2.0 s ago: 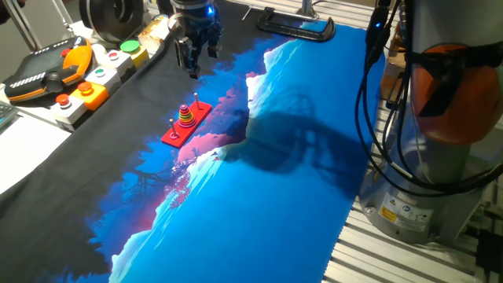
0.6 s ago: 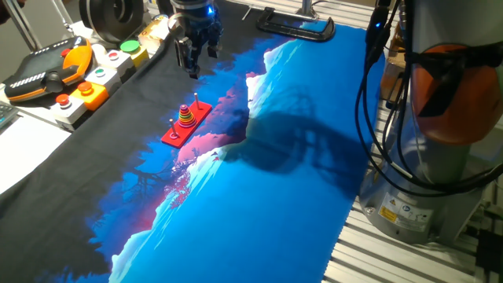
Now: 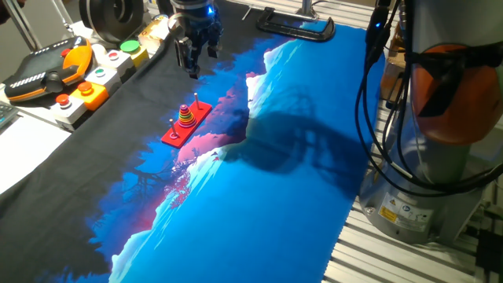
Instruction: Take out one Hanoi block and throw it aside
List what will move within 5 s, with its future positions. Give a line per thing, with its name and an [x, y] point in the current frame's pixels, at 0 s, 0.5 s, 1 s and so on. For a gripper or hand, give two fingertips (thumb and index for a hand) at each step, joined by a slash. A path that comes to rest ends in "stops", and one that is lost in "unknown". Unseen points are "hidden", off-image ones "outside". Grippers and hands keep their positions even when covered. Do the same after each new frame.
gripper: [195, 76]/[214, 56] [195, 76]/[214, 56] [198, 75]/[212, 60] [202, 73]/[206, 68] [200, 75]/[200, 75] [193, 80]/[193, 80] [192, 80]/[192, 80] [188, 83]/[188, 83] stops

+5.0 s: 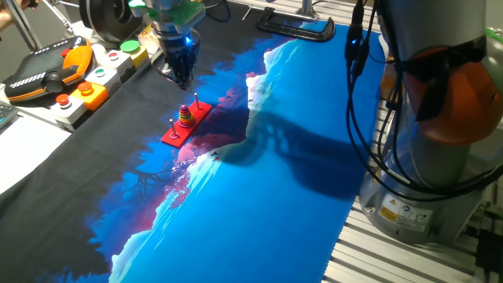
small pink Hanoi ring: [183, 107] [183, 107] [183, 107] [183, 107] [183, 107] [183, 107] [183, 107] [183, 107] [183, 107] [183, 104] [185, 95]
human hand: outside [26, 5]/[33, 2] [28, 8]/[36, 5] [30, 10]/[39, 7] [32, 12]/[42, 9] [34, 13]/[43, 11] [34, 13]/[43, 12] [34, 13]/[43, 12] [33, 12]/[43, 11] [32, 10]/[41, 8] [29, 6]/[38, 4]
gripper: [185, 85]/[185, 85] [186, 91]/[186, 91] [182, 97]/[186, 93] [179, 105]/[188, 95] [179, 108]/[188, 99] [179, 110]/[188, 102] [180, 111]/[188, 103] [182, 109]/[187, 104] [183, 108]/[186, 104] [182, 104]/[185, 101] [183, 95]/[187, 92]

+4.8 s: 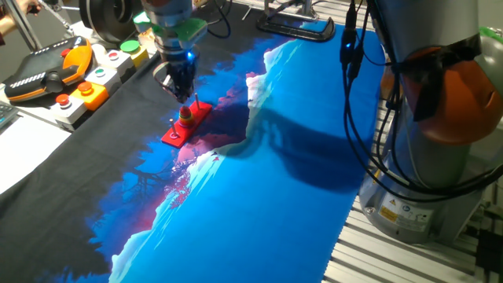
small pink Hanoi ring: [183, 99] [187, 89] [200, 82] [210, 84] [215, 89] [216, 93] [218, 96] [217, 99] [213, 102] stops
human hand: [30, 8]/[39, 5] [28, 4]/[36, 1] [35, 5]/[42, 1] [44, 7]/[51, 2] [50, 10]/[58, 4] [52, 12]/[61, 6] [54, 14]/[63, 8] [54, 14]/[63, 8] [52, 12]/[61, 6] [45, 9]/[53, 3] [26, 11]/[32, 6]
gripper: [182, 99]/[185, 96] [189, 86]/[192, 83] [203, 80]/[206, 77] [213, 83]/[215, 80] [213, 89]/[216, 86] [214, 93]/[217, 90] [216, 96]/[219, 93] [218, 98]/[220, 97] [219, 96]/[219, 96] [214, 84]/[214, 84] [206, 74]/[206, 74]

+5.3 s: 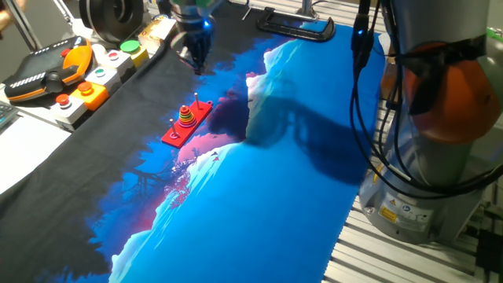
human hand: [9, 19]/[13, 13] [6, 36]/[9, 30] [4, 53]/[4, 46] [3, 61]/[3, 53] [3, 63]/[2, 55] [2, 65]/[2, 58] [2, 66]/[2, 60] outside outside outside outside

